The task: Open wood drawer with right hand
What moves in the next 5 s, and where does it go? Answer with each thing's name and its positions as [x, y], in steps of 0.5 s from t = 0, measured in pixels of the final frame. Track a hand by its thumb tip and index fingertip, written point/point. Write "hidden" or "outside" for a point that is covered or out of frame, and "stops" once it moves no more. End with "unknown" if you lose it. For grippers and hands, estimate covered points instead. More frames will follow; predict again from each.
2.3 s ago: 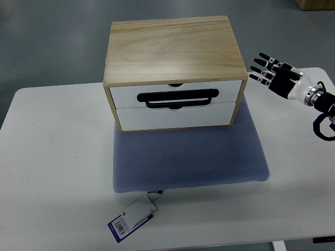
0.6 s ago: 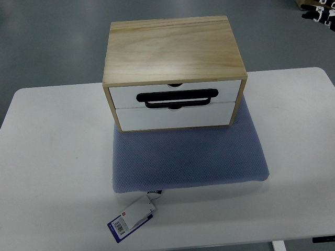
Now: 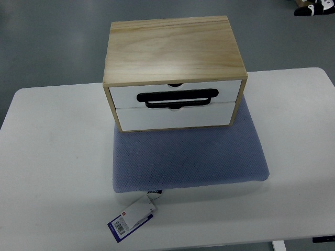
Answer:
black and white robot hand: [295, 14]/[285, 0] [249, 72]/[225, 39] [213, 114]/[179, 71] [199, 124]/[166, 85] [197, 125]/[167, 88] [199, 125]/[171, 89] [200, 125]/[173, 90] [199, 128]/[172, 93] [199, 130]/[174, 95] [202, 134]/[177, 98] [205, 138]/[180, 103]

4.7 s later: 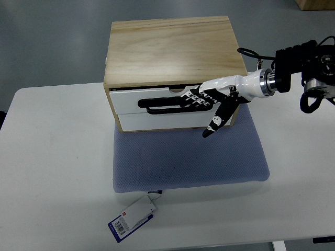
white-fronted wooden drawer with black handle: [177, 100] [178, 102] [178, 105] [178, 108] stops
black and white robot hand: [204, 136]/[179, 101] [206, 140]/[180, 105] [209, 148]/[182, 111] [214, 157]/[184, 119] [218, 161]/[186, 122] [220, 161]/[188, 122] [227, 147]/[196, 109] [248, 84]/[222, 49] [278, 26]/[260, 4] [298, 21]/[281, 13] [298, 39]/[282, 33]

